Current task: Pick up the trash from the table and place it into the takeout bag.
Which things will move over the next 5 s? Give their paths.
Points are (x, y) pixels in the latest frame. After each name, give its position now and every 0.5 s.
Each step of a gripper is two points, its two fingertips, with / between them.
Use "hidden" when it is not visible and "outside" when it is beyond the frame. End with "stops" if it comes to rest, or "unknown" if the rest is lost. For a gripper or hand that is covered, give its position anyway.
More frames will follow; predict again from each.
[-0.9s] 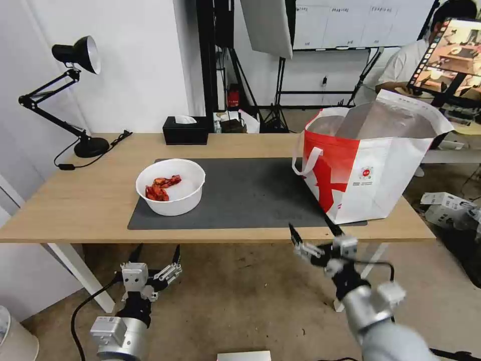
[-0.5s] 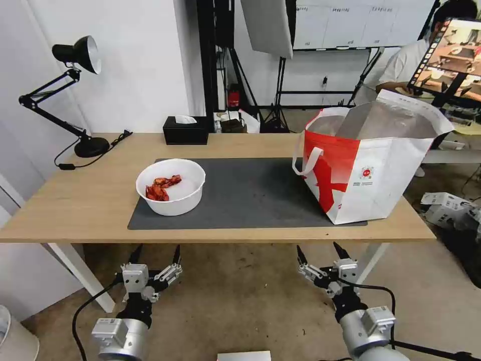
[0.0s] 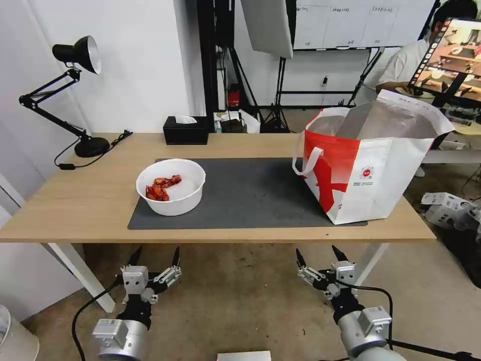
white bowl with crayfish shells: (171, 187) (171, 187) (171, 187) (171, 187) (171, 187) (171, 187) (171, 187) (170, 187) (177, 173) (213, 126) (286, 94)
robot's left gripper: (140, 249)/(178, 249) (138, 248)/(177, 248) (118, 211)/(156, 210) (109, 179)/(142, 178) (113, 179)/(141, 173) (126, 186)/(152, 179) (135, 189)/(154, 183) (142, 188)/(148, 186) (146, 182)/(146, 182) (187, 111)/(188, 111) (257, 67)/(257, 67)

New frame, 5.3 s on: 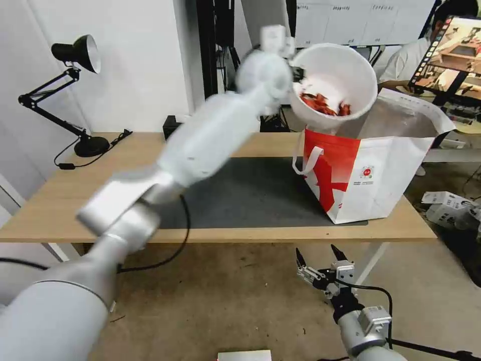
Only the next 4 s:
white bowl with crayfish shells: (333, 87) (358, 105) (359, 128) (356, 143) hidden hidden hidden hidden hidden
robot's left gripper: (298, 72)/(298, 72) (333, 78)/(333, 78) (340, 110)/(340, 110) (340, 123)/(351, 129) (325, 99)/(355, 111) (259, 91)/(291, 102) (157, 135)/(192, 144) (126, 217)/(164, 216) (129, 240)/(165, 237)

